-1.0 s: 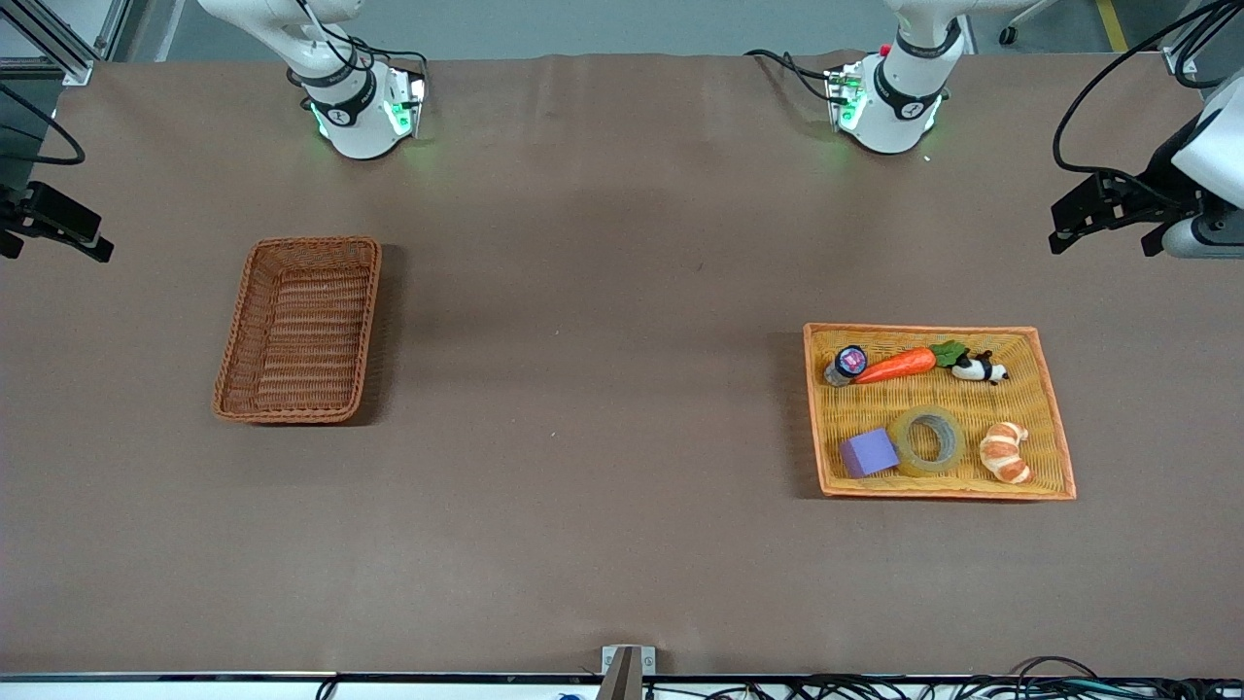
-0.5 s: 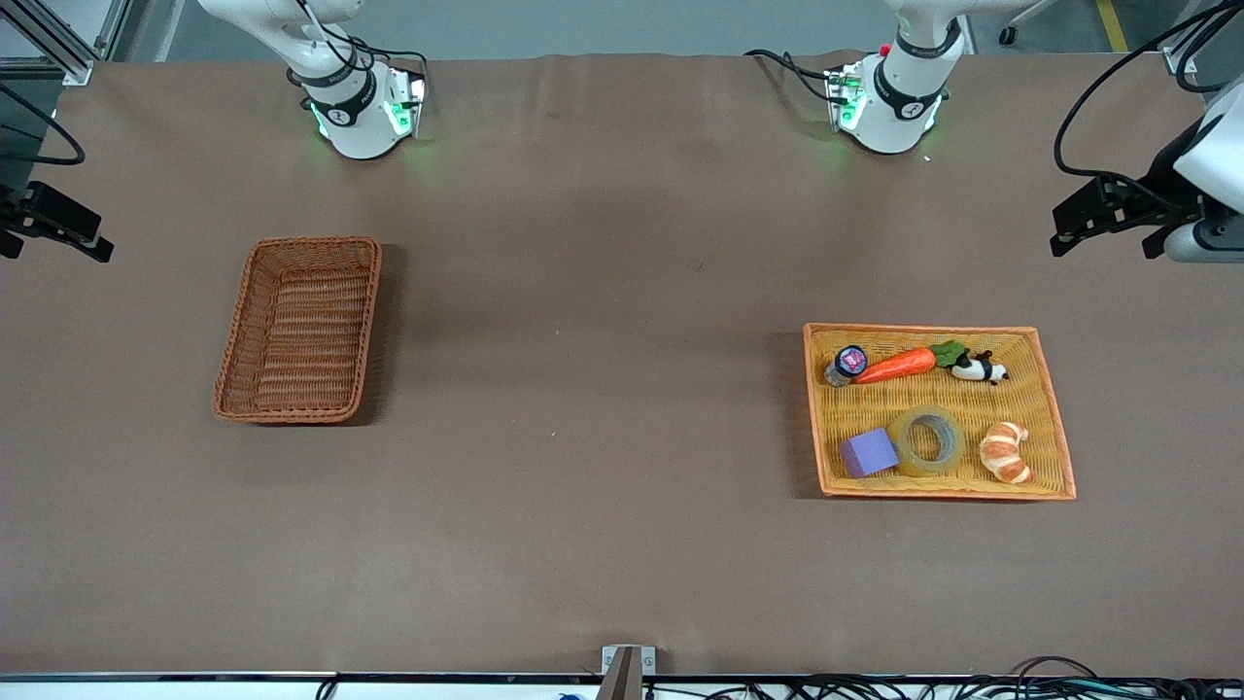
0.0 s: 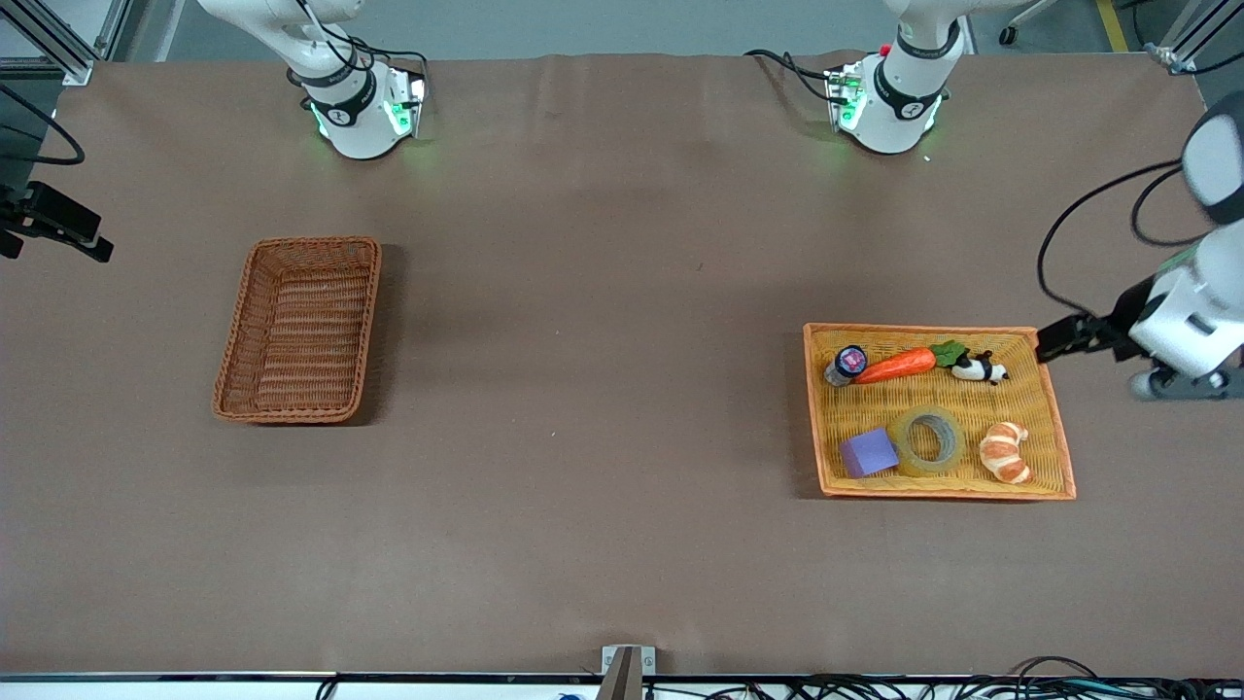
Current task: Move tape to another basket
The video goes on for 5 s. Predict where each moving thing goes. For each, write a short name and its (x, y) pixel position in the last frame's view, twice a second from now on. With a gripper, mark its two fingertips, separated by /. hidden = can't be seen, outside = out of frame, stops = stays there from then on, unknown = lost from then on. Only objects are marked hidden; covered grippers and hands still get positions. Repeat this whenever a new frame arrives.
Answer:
yellow tape roll: (925, 439) (925, 439) (925, 439) (925, 439) (898, 403) (736, 372) (604, 360) (575, 356) stops
robot's left gripper: (1041, 357)/(1112, 355) (967, 407)/(1025, 405) (942, 432)/(983, 431) (946, 441)/(958, 440) (945, 414)/(959, 413) (716, 357)/(729, 355) (604, 348)/(615, 346) (585, 360)/(616, 353) (697, 389)/(758, 365) (921, 368)/(998, 348) (1022, 310)/(1105, 296)
robot's right gripper: (22, 251)/(106, 254) (22, 251)/(106, 254) (22, 251)/(106, 254) (22, 251)/(106, 254) (22, 251)/(106, 254) (22, 251)/(106, 254) (22, 251)/(105, 254) (22, 251)/(106, 254) (100, 261)/(180, 258) (373, 329)/(436, 329) (506, 345)/(560, 347)

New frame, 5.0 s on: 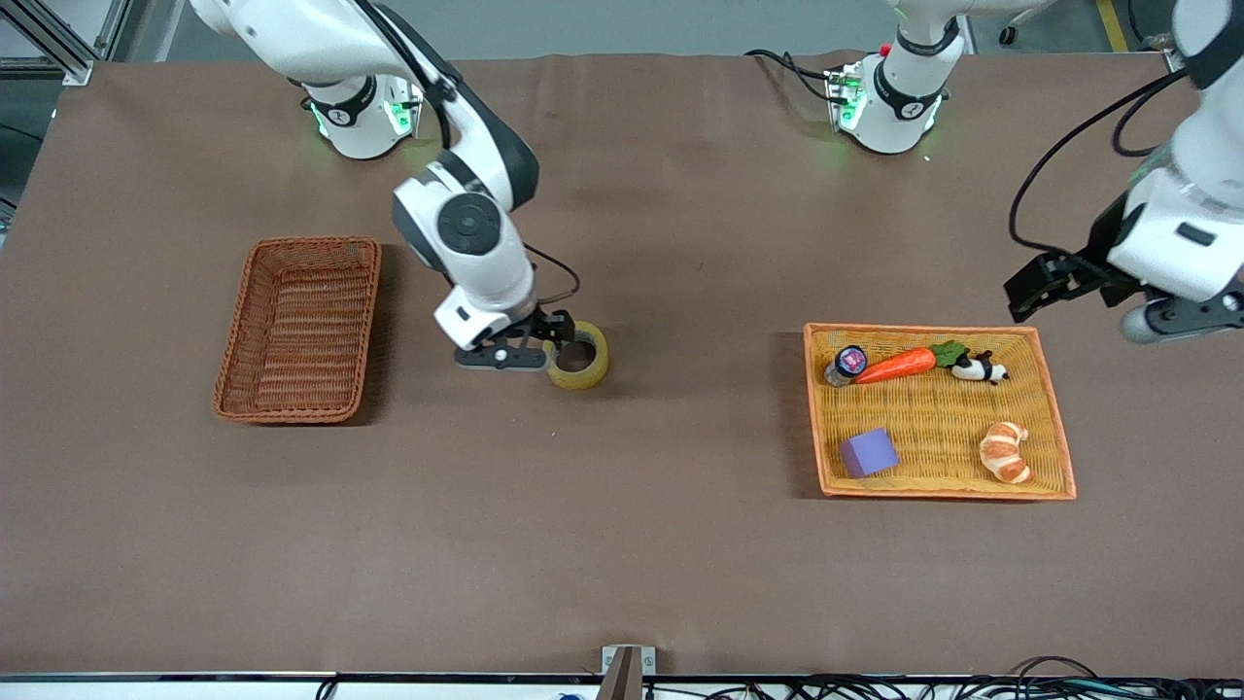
yellow tape roll: (575, 356) (575, 356) (575, 356) (566, 365) (415, 338) (289, 313) (287, 304) (303, 315) stops
robot's left gripper: (1015, 316)/(1099, 301) (1067, 254)/(1150, 245) (1067, 239)/(1152, 237) (1053, 228)/(1137, 227) (1045, 223)/(1129, 223) (1040, 220)/(1124, 220) stops
robot's right gripper: (498, 343)/(553, 345) (521, 361)/(571, 361) (531, 365)/(559, 365) (533, 369)/(544, 369) (387, 353)/(402, 355) (246, 316)/(261, 316) (253, 313)/(265, 312) (269, 323)/(281, 322) (252, 330)/(292, 328) (155, 298)/(219, 306) (44, 238)/(123, 248)

